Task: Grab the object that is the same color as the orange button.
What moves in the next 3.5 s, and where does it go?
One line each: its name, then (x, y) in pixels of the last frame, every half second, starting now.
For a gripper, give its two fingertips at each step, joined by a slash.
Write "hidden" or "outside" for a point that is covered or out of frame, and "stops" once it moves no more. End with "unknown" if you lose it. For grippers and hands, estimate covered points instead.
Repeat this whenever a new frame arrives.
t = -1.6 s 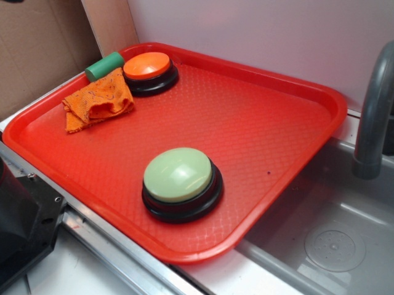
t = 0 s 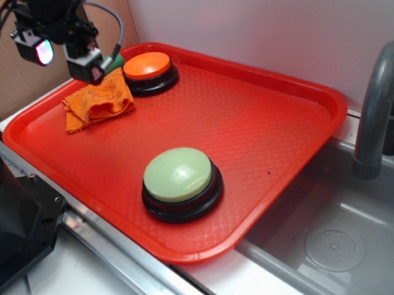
orange cloth: (98, 101) (98, 101) (98, 101) (98, 101) (99, 101) (96, 101) (82, 104) (84, 83)
robot's right gripper: (48, 65)/(89, 79) (50, 92)/(89, 105) (63, 101)/(99, 116) (74, 104)/(105, 118) (83, 112)/(98, 118) (85, 113)/(95, 117) (70, 105)/(79, 107) (78, 78)/(88, 80)

